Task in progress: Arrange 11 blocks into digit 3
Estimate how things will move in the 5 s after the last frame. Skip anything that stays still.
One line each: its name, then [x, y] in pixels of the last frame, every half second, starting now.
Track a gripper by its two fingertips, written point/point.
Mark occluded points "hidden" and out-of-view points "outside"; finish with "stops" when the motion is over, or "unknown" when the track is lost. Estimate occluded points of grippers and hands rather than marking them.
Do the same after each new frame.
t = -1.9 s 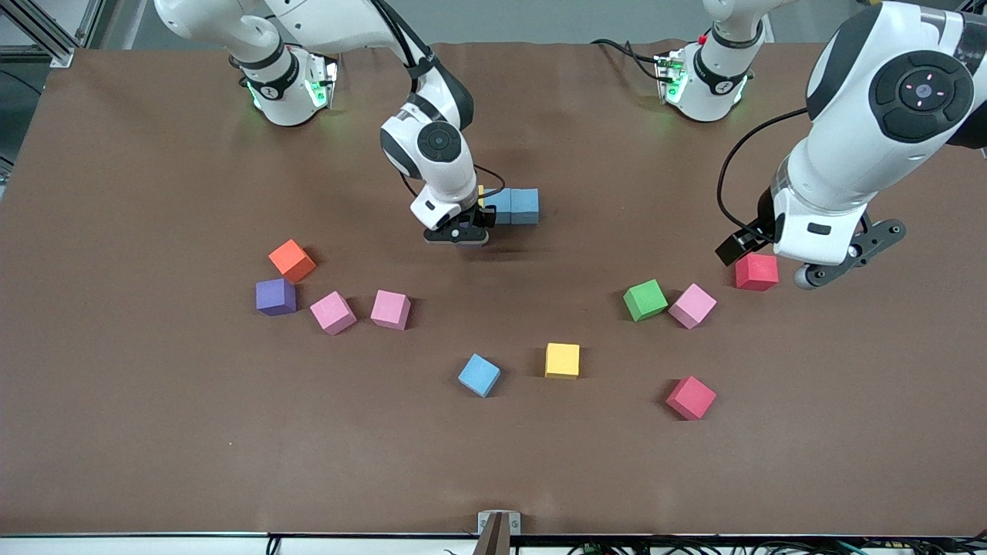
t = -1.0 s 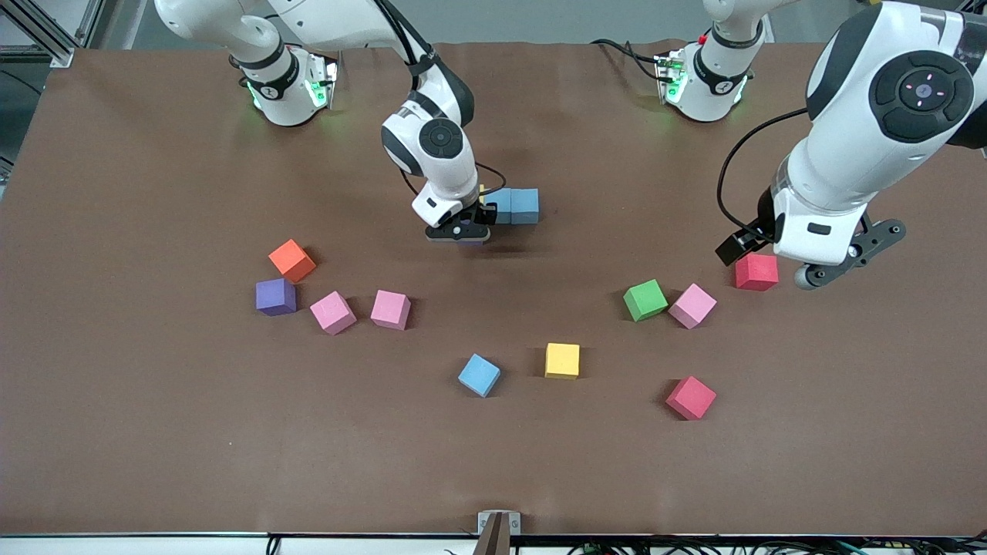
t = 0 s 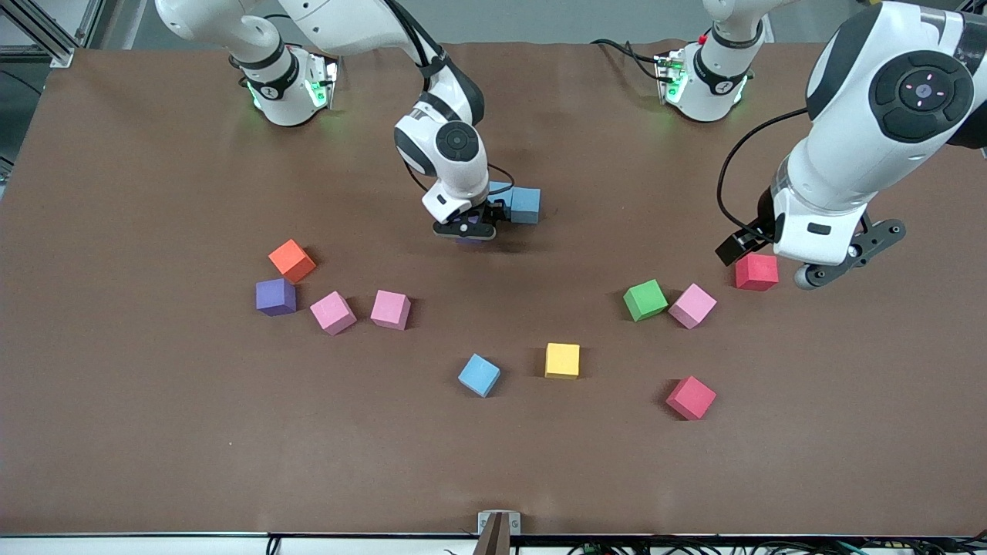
robot's right gripper: [456, 219]/[493, 222] [458, 222]/[497, 226] [439, 224]/[481, 233] [361, 256]/[405, 275] [294, 297]/[335, 321] [267, 319]/[308, 341] [233, 324]/[277, 336] [224, 316]/[268, 310] [242, 309]/[283, 300] [240, 308]/[280, 297] [247, 304]/[287, 294]

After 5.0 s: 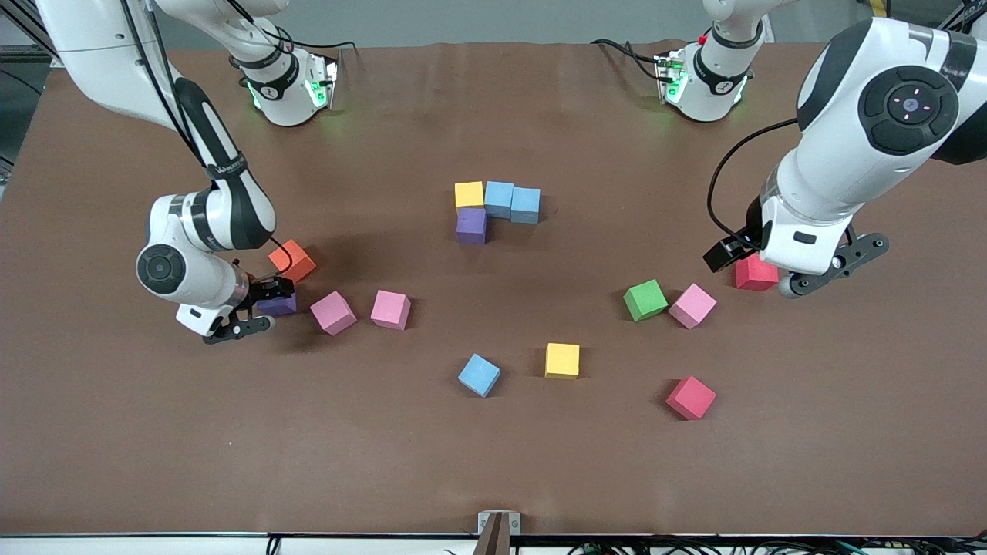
purple block: [276, 298] [276, 298] [276, 298] [271, 302] [251, 319] [361, 306] [449, 288] [471, 276] [473, 266] stops
robot's right gripper: [247, 304]/[287, 294] [253, 303]/[288, 294] [259, 302]/[289, 294] [261, 305]/[285, 298] [236, 321]/[264, 313] [345, 309]/[372, 298] [439, 289]/[464, 282] [460, 274]/[484, 268] [456, 264]/[480, 258] stops

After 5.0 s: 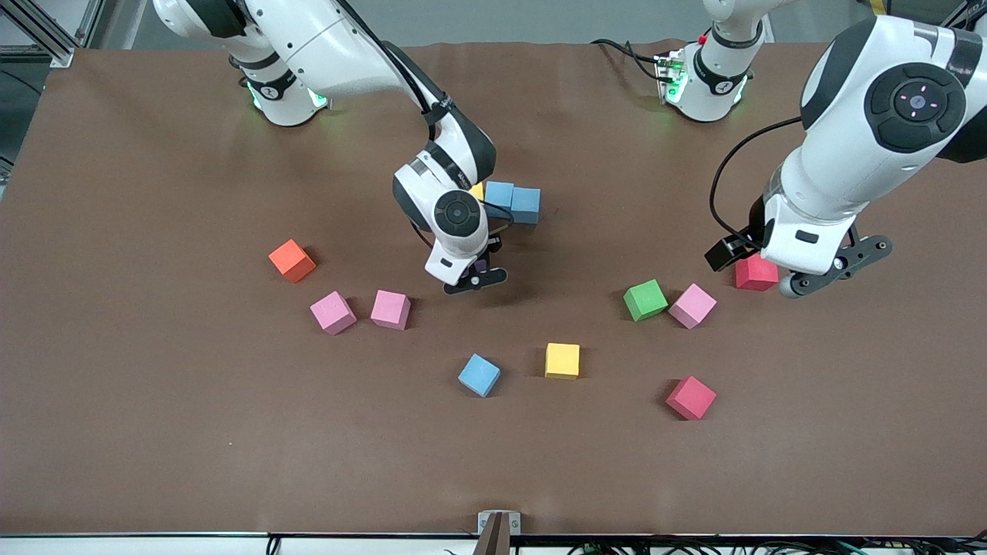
robot's right gripper: [458, 259]/[481, 253] [457, 258]/[481, 252] [457, 258]/[481, 252] [459, 256]/[483, 250] [459, 256]/[482, 250] [456, 255]/[484, 248] [452, 256]/[491, 247] [421, 264]/[466, 258] [311, 316]/[360, 323] [206, 329]/[256, 346] [184, 324]/[231, 344]

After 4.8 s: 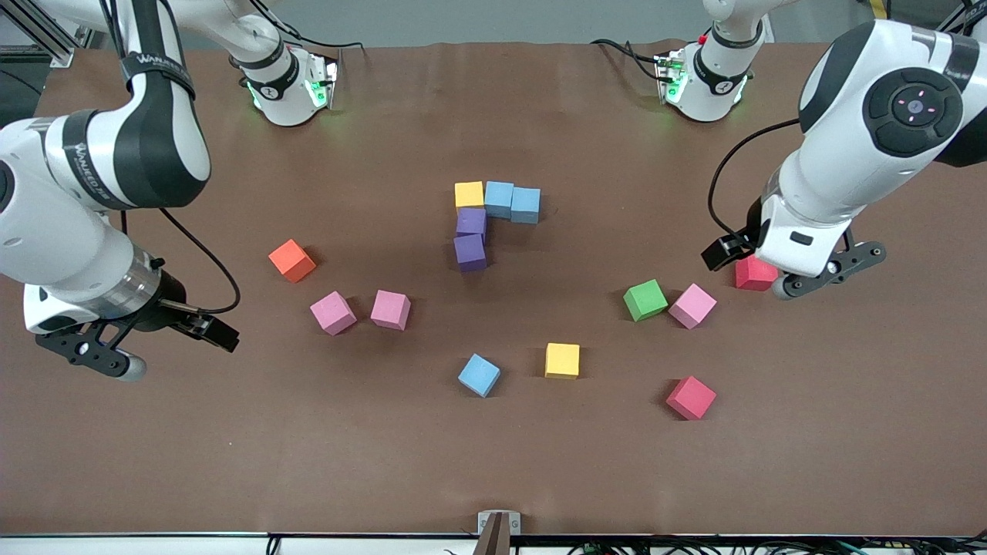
yellow block: [563, 361] [563, 361] [563, 361] [563, 361] [563, 361] [563, 361] [563, 361] [563, 361] hidden hidden [560, 276]
robot's left gripper: [715, 265]/[767, 243] [650, 281]/[701, 267] [610, 306]/[658, 301] [553, 329]/[598, 337] [552, 341]/[594, 354] [549, 354]/[591, 355] [547, 363]/[589, 363] [548, 365]/[583, 369] [578, 366]/[605, 364] [591, 326]/[618, 315] [561, 289]/[576, 266]
robot's right gripper: [184, 326]/[232, 345] [189, 323]/[237, 342] [129, 305]/[180, 321] [95, 302]/[150, 312] [91, 299]/[151, 304] stops

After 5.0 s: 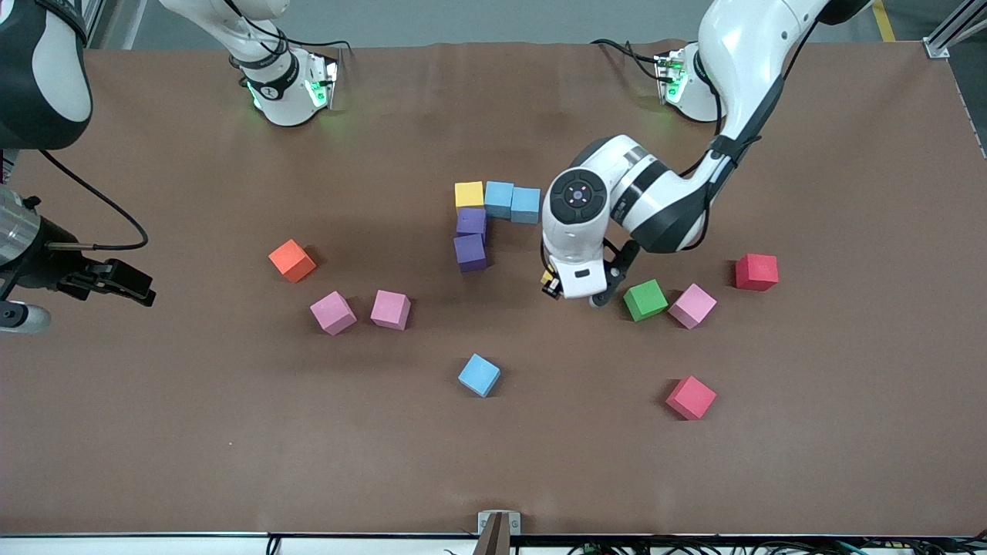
yellow block: [560, 276] [535, 259] [515, 251] [507, 249] [505, 250] [502, 252] stops
robot's left gripper: [559, 288]/[573, 265] [536, 272]/[539, 247] [515, 259]/[515, 236] [510, 256]/[510, 234] [510, 262]/[512, 240] [505, 261]/[506, 240] [502, 262]/[504, 241] [501, 263]/[503, 242] [500, 264]/[502, 243] [500, 265]/[502, 244] [501, 278]/[503, 244]
robot's right gripper: [91, 295]/[151, 300] [91, 295]/[151, 300] [94, 295]/[154, 300] [105, 295]/[165, 299] [229, 330]/[281, 325] [267, 325]/[314, 319] [269, 324]/[316, 318] [283, 313]/[328, 301] [306, 313]/[348, 300] stops

